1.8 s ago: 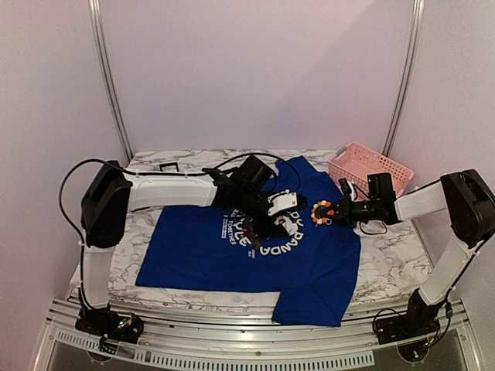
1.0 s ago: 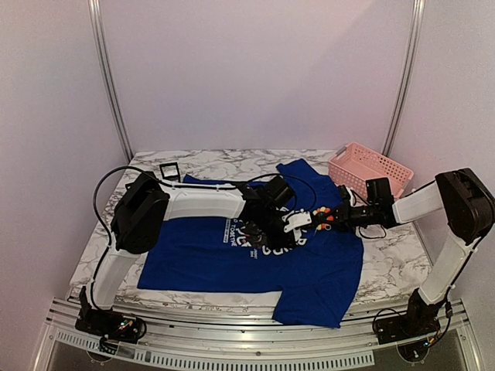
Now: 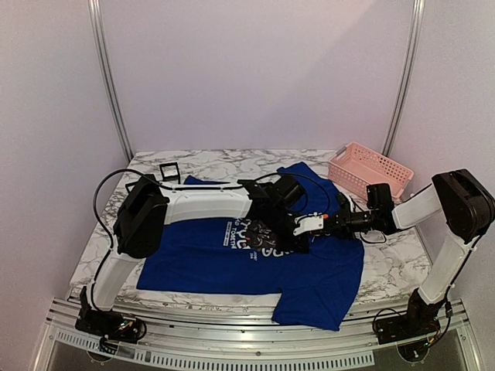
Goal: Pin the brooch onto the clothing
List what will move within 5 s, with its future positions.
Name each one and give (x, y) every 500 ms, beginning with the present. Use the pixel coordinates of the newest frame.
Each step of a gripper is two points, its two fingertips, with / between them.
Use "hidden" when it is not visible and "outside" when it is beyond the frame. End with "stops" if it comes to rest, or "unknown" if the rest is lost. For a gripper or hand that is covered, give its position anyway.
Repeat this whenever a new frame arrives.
flower brooch: (320, 225) (318, 228) (318, 230) (318, 233) (317, 236) (318, 237) (319, 238) (317, 239) (314, 241) (314, 239) (314, 236)
robot's left gripper: (307, 249)/(307, 252) (305, 245)/(305, 253) (305, 248)/(305, 248) (306, 247)/(306, 247) (307, 247)/(307, 247) (307, 246)/(307, 246) (308, 242)/(308, 242) (308, 242)/(309, 246) (294, 245)/(295, 255) (298, 241)/(303, 248) (307, 234)/(310, 237)
robot's right gripper: (319, 225)/(320, 226) (316, 229)/(317, 230) (316, 231)/(317, 232) (314, 236)/(315, 237) (311, 238)/(311, 239) (312, 243)/(313, 244) (314, 243)/(314, 244) (314, 244)/(315, 246) (313, 245)/(313, 246) (313, 243)/(313, 244) (314, 241)/(314, 242)

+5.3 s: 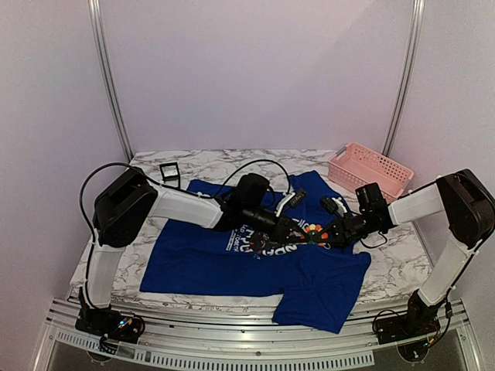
flower brooch: (314, 235) (314, 236) (313, 238) (311, 243) (310, 247) (311, 251) (312, 252) (310, 259) (310, 261) (308, 260) (307, 255)
robot's left gripper: (307, 238)/(309, 239) (307, 237)/(307, 237) (307, 239)/(307, 239) (303, 244)/(303, 244) (303, 246)/(303, 247) (303, 251)/(304, 251) (305, 250)/(305, 250) (304, 258)/(304, 258) (304, 260)/(304, 261) (302, 260)/(303, 260) (299, 256)/(299, 267)
robot's right gripper: (314, 240)/(314, 240) (314, 239)/(314, 240) (316, 242)/(316, 246) (321, 243)/(322, 252) (329, 248)/(336, 243) (329, 238)/(332, 238) (327, 255)/(331, 258) (322, 270)/(329, 272) (311, 265)/(316, 267) (312, 266)/(313, 266) (312, 256)/(313, 256)

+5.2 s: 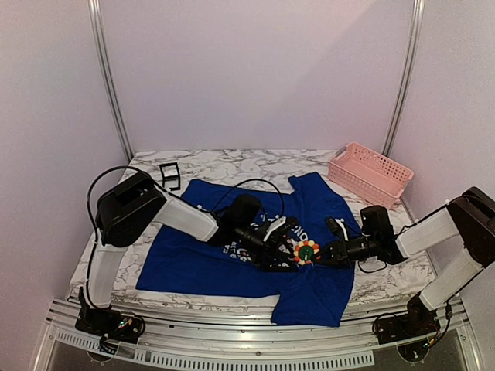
flower brooch: (306, 253) (307, 253) (307, 253) (308, 251) (307, 247) (305, 245) (304, 241) stops
robot's left gripper: (294, 255)/(293, 268) (298, 251)/(297, 274) (303, 252)/(303, 267) (304, 257)/(304, 259) (305, 252)/(305, 254) (302, 251)/(302, 253) (301, 247)/(301, 248) stops
robot's right gripper: (312, 259)/(312, 259) (311, 259)/(311, 259) (311, 259)/(311, 259) (311, 260)/(311, 260) (312, 251)/(313, 253) (315, 245)/(320, 242) (310, 254)/(314, 243) (305, 246)/(307, 236) (305, 245)/(306, 239) stops

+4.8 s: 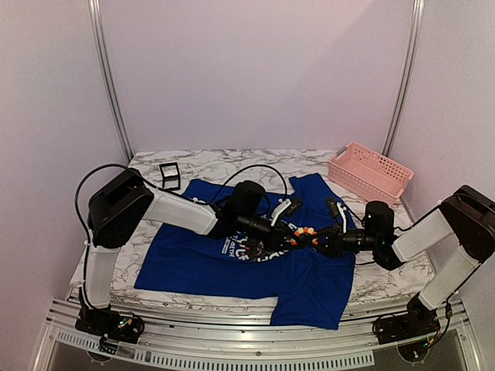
robot's left gripper: (302, 244)/(303, 245) (302, 243)/(303, 245) (303, 243)/(303, 244) (303, 242)/(303, 244) (303, 243)/(303, 244) (302, 242)/(302, 244) (301, 242)/(301, 243) (299, 243)/(300, 253) (297, 247)/(298, 259) (307, 242)/(310, 256) (306, 247)/(307, 252)

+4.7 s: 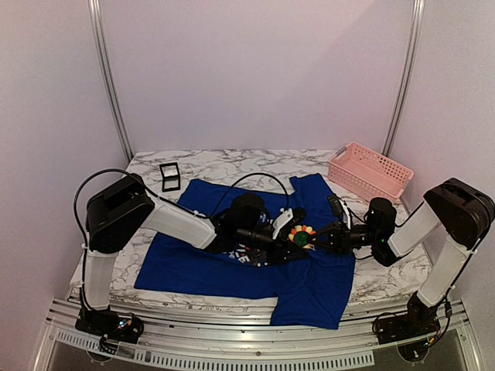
robot's left gripper: (305, 246)/(307, 255) (306, 249)/(307, 252) (306, 251)/(306, 253) (303, 251)/(303, 253) (301, 250)/(302, 252) (301, 250)/(302, 252) (301, 250)/(302, 252) (301, 248)/(302, 250) (299, 245)/(300, 247) stops
robot's right gripper: (308, 239)/(308, 238) (309, 239)/(309, 239) (309, 240)/(309, 239) (313, 235)/(315, 229) (303, 240)/(309, 232) (303, 241)/(309, 235) (308, 241)/(316, 235) (306, 240)/(315, 233) (301, 238)/(313, 232) (300, 235)/(312, 231) (307, 236)/(319, 233)

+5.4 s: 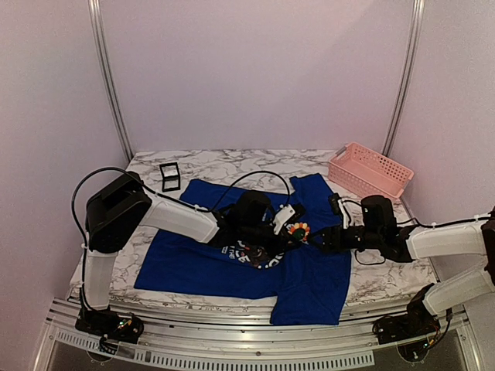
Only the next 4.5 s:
robot's right gripper: (308, 238)/(321, 234) (298, 236)/(312, 233) (299, 234)/(312, 232) (305, 236)/(319, 234) (305, 239)/(318, 234) (304, 245)/(310, 237) stops

